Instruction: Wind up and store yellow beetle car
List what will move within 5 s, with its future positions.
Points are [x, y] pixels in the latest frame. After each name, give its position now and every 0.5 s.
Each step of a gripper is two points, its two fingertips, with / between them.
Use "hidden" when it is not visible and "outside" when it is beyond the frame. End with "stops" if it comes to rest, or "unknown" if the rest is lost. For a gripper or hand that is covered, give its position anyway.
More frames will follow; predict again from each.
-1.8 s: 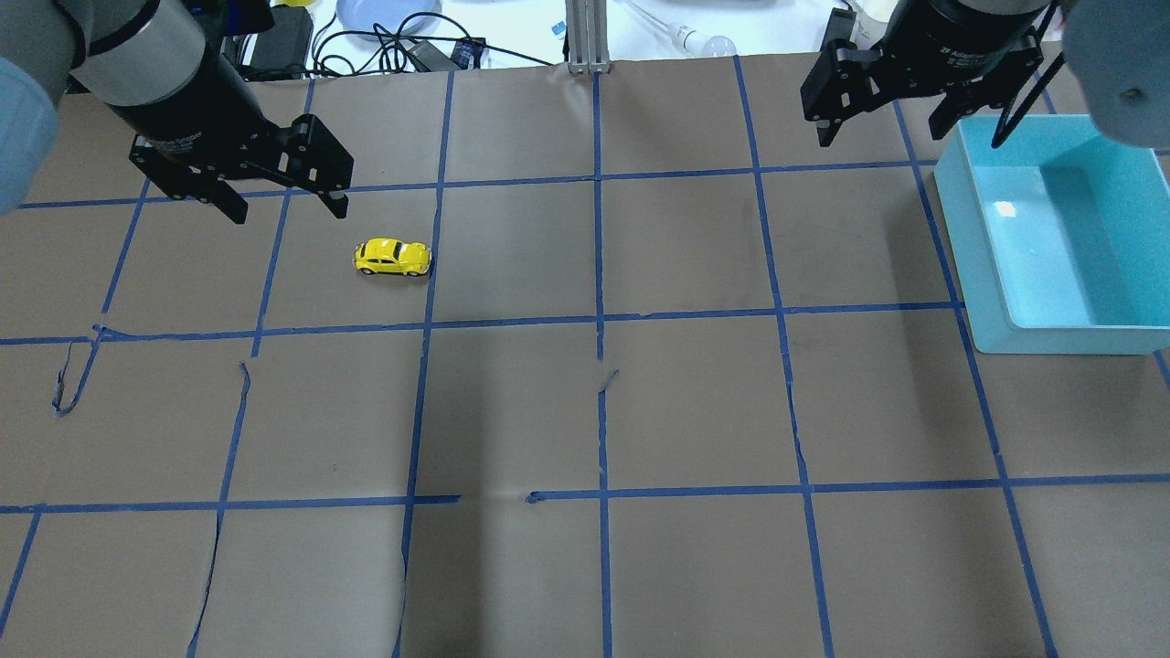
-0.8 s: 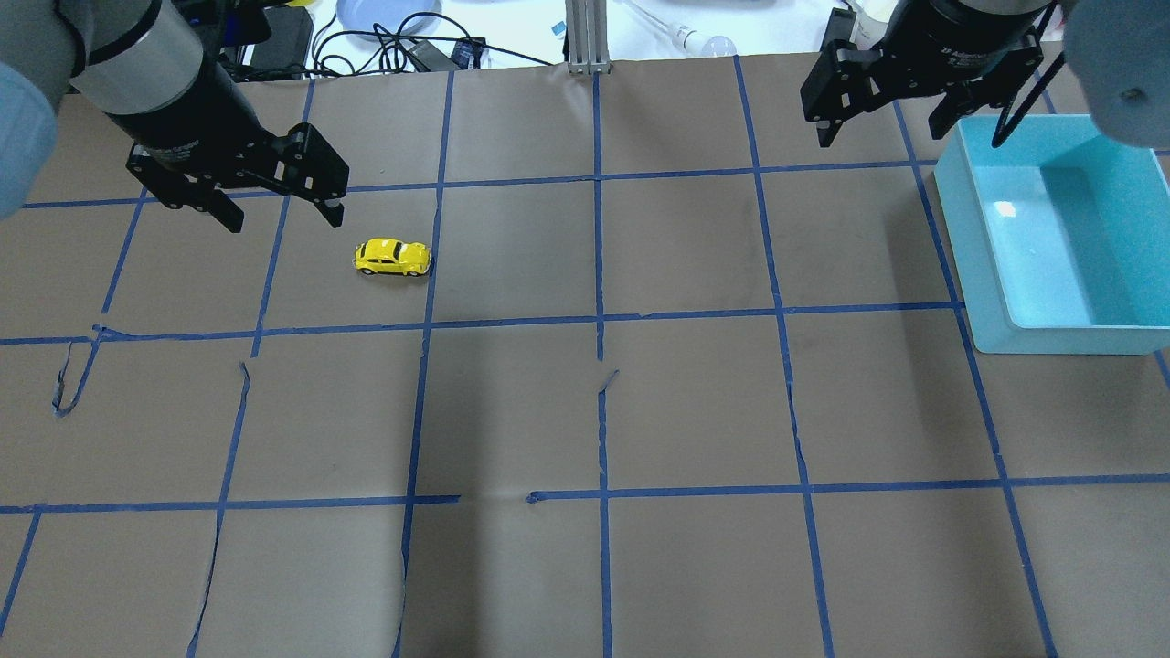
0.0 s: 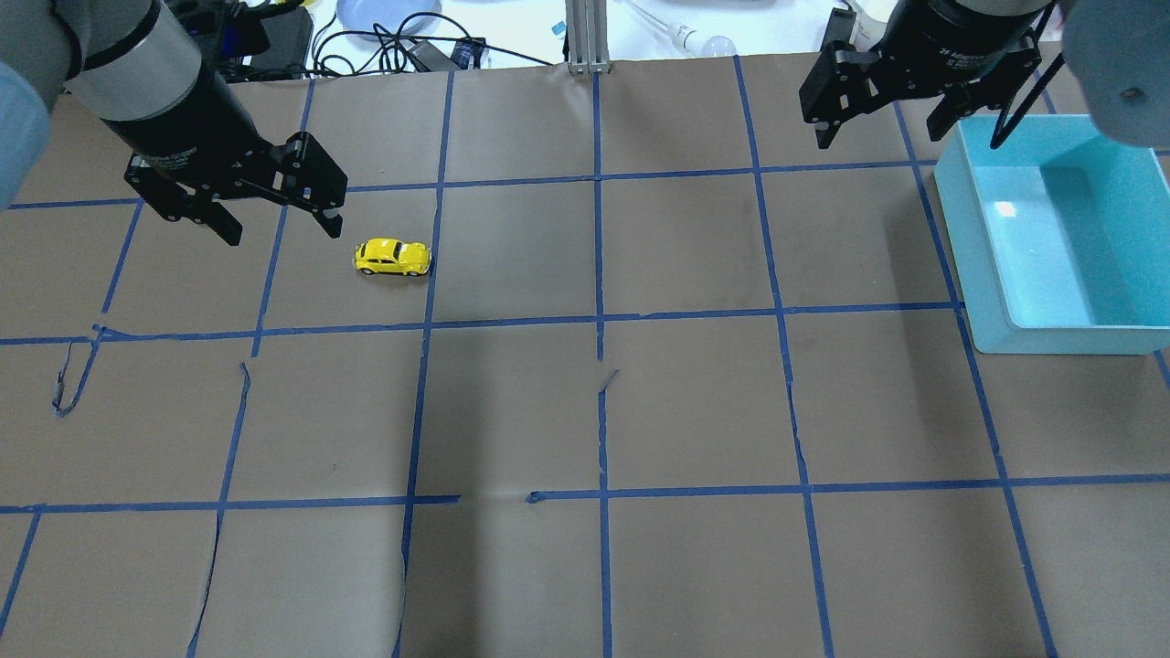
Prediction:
yellow toy beetle car: [393, 258] [393, 258] [393, 258] [393, 258] [393, 258] [393, 258] [393, 258] [393, 256] [395, 253] [401, 241] [439, 227]
robot's left gripper: [243, 237]/[335, 228] [243, 241]/[335, 231] [242, 241]/[334, 230] [245, 228]/[328, 192] [291, 244]/[336, 182] [350, 273]/[370, 213] [388, 270]/[399, 214] [396, 275]/[406, 221] [398, 272]/[404, 225] [401, 259]/[404, 234] [457, 235]/[456, 209]
robot's right gripper: [825, 139]/[927, 132] [824, 141]/[927, 134] [825, 143]/[926, 130] [815, 159]/[910, 144] [819, 158]/[915, 143] [813, 157]/[909, 143] [797, 183]/[888, 170] [803, 211]/[894, 195] [815, 203]/[909, 186] [817, 191]/[911, 168] [799, 158]/[891, 137]

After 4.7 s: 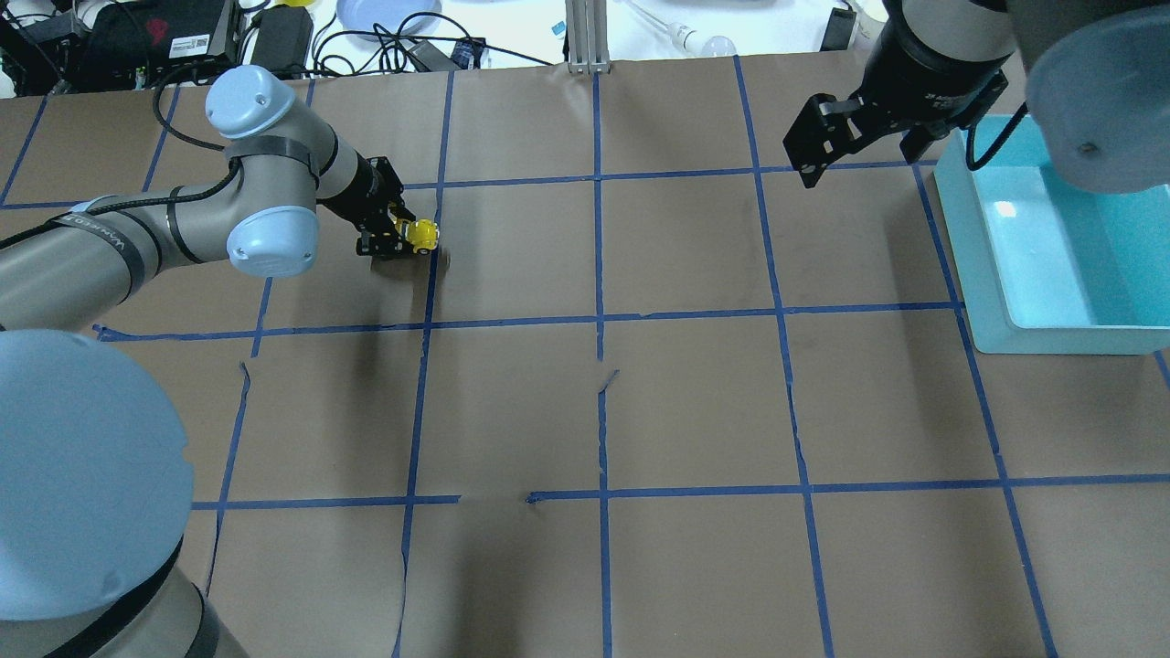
yellow toy beetle car: [404, 236] [457, 222] [489, 230] [475, 231] [461, 232] [419, 234] [373, 234] [346, 236] [335, 238] [346, 240] [358, 241]
robot's left gripper: [406, 250]/[408, 225] [481, 235]/[480, 209] [499, 243]/[499, 218] [483, 241]/[484, 216] [459, 245]/[461, 220] [418, 245]/[421, 221] [378, 247]/[382, 223] [348, 251]/[353, 227] [330, 254]/[336, 230] [320, 247]/[324, 222] [312, 244]/[320, 191]

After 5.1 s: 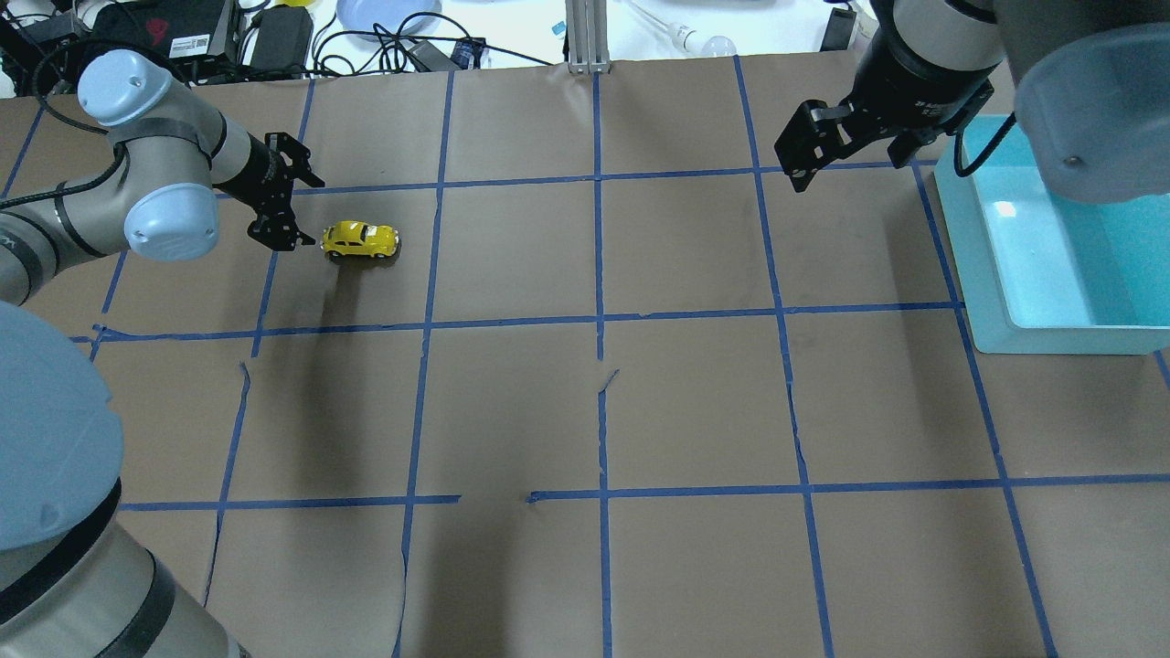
yellow toy beetle car: [360, 241] [495, 248] [652, 254] [719, 258] [726, 258] [728, 258] [728, 258] [728, 258] [728, 258] [728, 258] [853, 222]
robot's left gripper: [309, 240]/[318, 186] [263, 217]/[292, 160] [217, 193]/[280, 144] [184, 204]/[268, 172] [223, 216]/[311, 189] [249, 237]/[340, 222] [254, 242]/[348, 229] [244, 251]/[339, 238] stops
robot's right gripper: [799, 182]/[890, 160] [798, 181]/[889, 160] [796, 186]/[886, 165] [791, 189]/[876, 162] [798, 194]/[855, 148] [752, 213]/[771, 155] [713, 255]/[717, 198] [714, 270]/[716, 215] [726, 280]/[729, 230] [740, 268]/[743, 243] [766, 222]/[771, 195]

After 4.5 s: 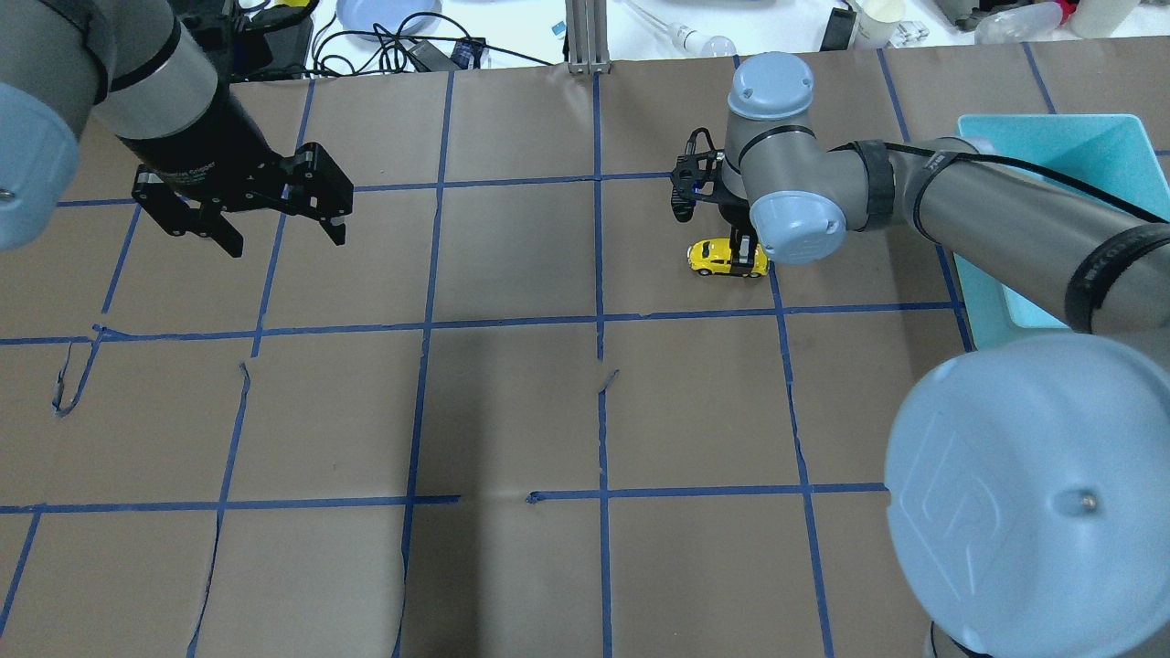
yellow toy beetle car: [728, 258] [861, 220] [994, 182] [1054, 174] [1049, 193] [1038, 214] [1022, 232] stops
robot's right gripper: [740, 267]/[743, 242] [771, 216]/[776, 189] [989, 170]/[994, 141] [1122, 202]/[1117, 173] [1085, 210]/[1078, 183] [1049, 231]/[1041, 205] [1040, 244]/[1033, 215] [1066, 225]/[1053, 172] [950, 172]/[959, 116] [769, 167]/[817, 122] [797, 141]/[875, 123]

